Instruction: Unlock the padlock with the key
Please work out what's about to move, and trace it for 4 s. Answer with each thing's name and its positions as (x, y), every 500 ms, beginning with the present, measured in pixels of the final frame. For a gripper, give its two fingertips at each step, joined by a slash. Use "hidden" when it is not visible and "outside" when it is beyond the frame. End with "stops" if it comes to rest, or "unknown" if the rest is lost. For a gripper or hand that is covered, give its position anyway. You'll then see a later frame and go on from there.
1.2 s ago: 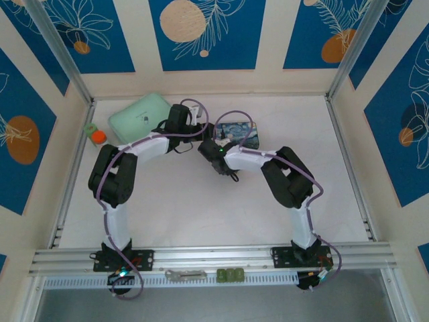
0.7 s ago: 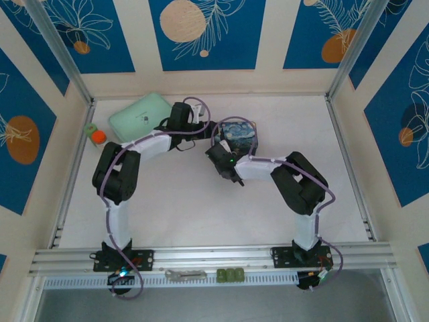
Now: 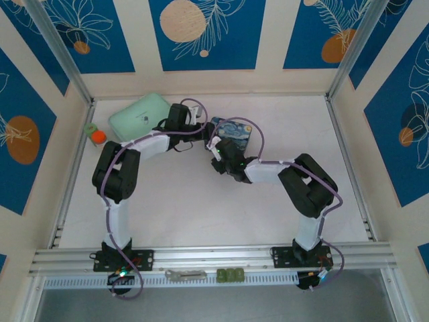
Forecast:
small black padlock: hidden hidden hidden hidden (237, 193) (232, 187) stops
silver keys: hidden hidden hidden (236, 173) (242, 202) (234, 196) stops
robot's left gripper: (206, 133)/(215, 131) (204, 130)/(212, 128) (202, 137)/(210, 134) (189, 133)/(198, 131) (164, 147)/(182, 143) (149, 154)/(169, 148) (127, 154)/(148, 145) (112, 164)/(136, 157) (114, 164)/(138, 159)
robot's right gripper: (218, 158)/(222, 155) (216, 148)/(220, 146) (218, 149)/(222, 147) (237, 164)/(242, 164) (239, 189)/(244, 189) (230, 183)/(238, 183) (257, 147)/(275, 151) (289, 150)/(306, 156) (274, 149)/(295, 150)

